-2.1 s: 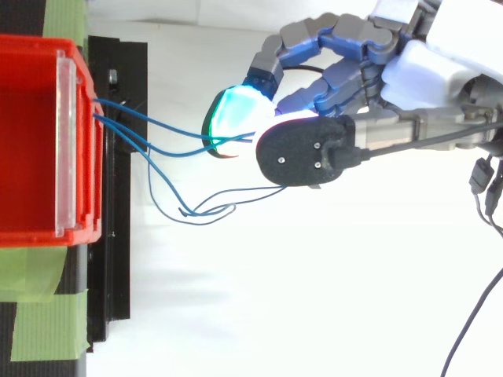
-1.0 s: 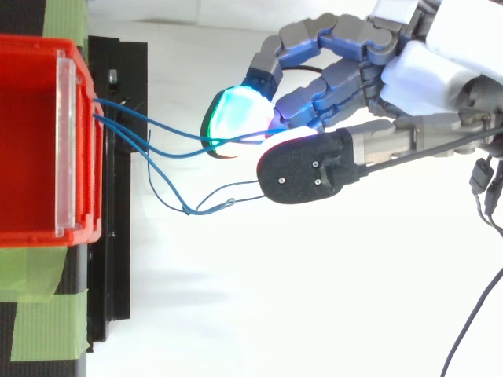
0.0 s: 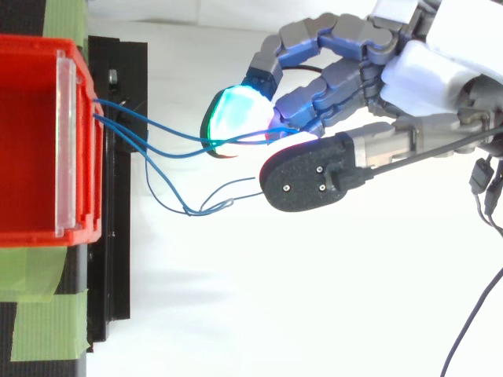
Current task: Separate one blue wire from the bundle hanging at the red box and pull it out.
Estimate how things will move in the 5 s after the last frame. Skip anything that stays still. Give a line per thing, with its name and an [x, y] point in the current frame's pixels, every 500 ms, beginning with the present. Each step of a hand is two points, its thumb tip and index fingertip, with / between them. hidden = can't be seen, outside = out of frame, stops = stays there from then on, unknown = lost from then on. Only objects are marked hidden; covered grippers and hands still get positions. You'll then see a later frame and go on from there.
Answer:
five-fingered robot hand: [263, 177]/[222, 144] [256, 167]/[221, 143] [254, 162]/[220, 143] [253, 158]/[220, 143] [253, 157]/[220, 142] [253, 155]/[220, 143] [251, 149]/[220, 143] [251, 149]/[220, 144] [253, 159]/[219, 143] [257, 133]/[217, 141] [260, 97]/[214, 138]

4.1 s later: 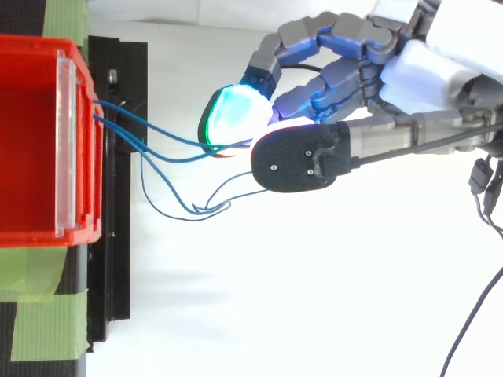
five-fingered robot hand: [254, 161]/[219, 143] [258, 126]/[216, 140] [261, 90]/[214, 137] [265, 55]/[211, 134] [292, 28]/[219, 136] [305, 28]/[225, 138] [274, 116]/[221, 139] [258, 163]/[216, 140] [252, 152]/[215, 140] [254, 122]/[215, 139] [263, 75]/[218, 143]

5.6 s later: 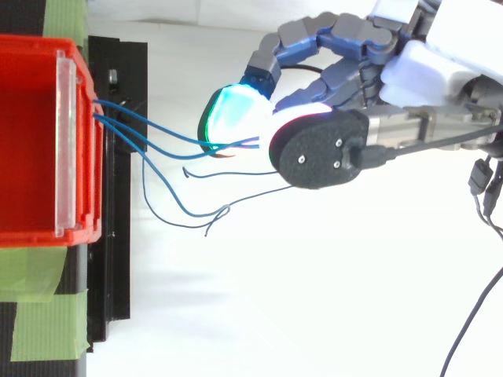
blue wire: [228, 149] [229, 149] [229, 150] [237, 155] [239, 156] [236, 156] [235, 156] [234, 156] [232, 156] [231, 157] [231, 161]
five-fingered robot hand: [269, 151]/[219, 143] [266, 175]/[219, 142] [256, 170]/[219, 142] [254, 149]/[215, 141] [267, 78]/[215, 141] [261, 71]/[208, 134] [260, 64]/[205, 131] [261, 95]/[208, 132] [261, 135]/[212, 134] [262, 175]/[217, 136] [252, 162]/[215, 139]

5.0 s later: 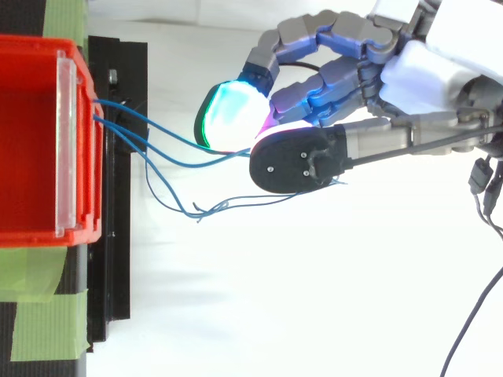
five-fingered robot hand: [252, 162]/[215, 139] [255, 165]/[218, 141] [253, 177]/[222, 145] [249, 180]/[219, 144] [244, 179]/[215, 144] [247, 188]/[216, 145] [244, 186]/[215, 145] [242, 184]/[215, 146] [241, 183]/[215, 146] stops

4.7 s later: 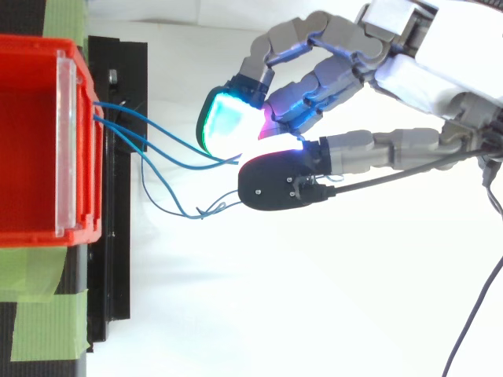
blue wire: [231, 166] [231, 167] [231, 169] [231, 170] [231, 171] [211, 170] [178, 168] [180, 171] stops
five-fingered robot hand: [241, 176]/[218, 147] [243, 182]/[218, 148] [240, 174]/[216, 148] [237, 163]/[214, 148] [247, 178]/[217, 151] [250, 189]/[218, 151] [244, 192]/[217, 149] [244, 187]/[217, 149] [242, 175]/[214, 147] [242, 163]/[211, 144] [245, 155]/[209, 142]

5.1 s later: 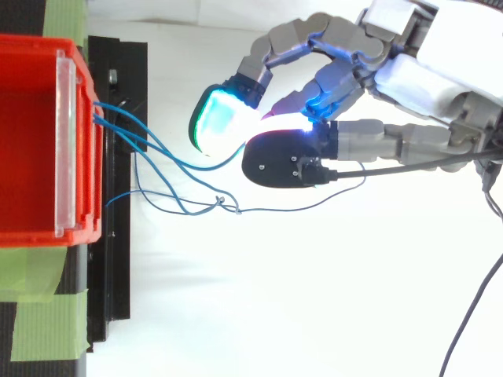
blue wire: [238, 158] [235, 162] [232, 166] [231, 165] [231, 163] [231, 162] [231, 161] [231, 159] stops
five-fingered robot hand: [245, 153]/[208, 142] [241, 158]/[212, 145] [246, 167]/[220, 150] [252, 194]/[220, 147] [250, 192]/[219, 144] [246, 183]/[216, 142] [245, 179]/[215, 141] [241, 170]/[215, 141] [240, 169]/[214, 144] [240, 164]/[215, 145] [242, 163]/[217, 146]

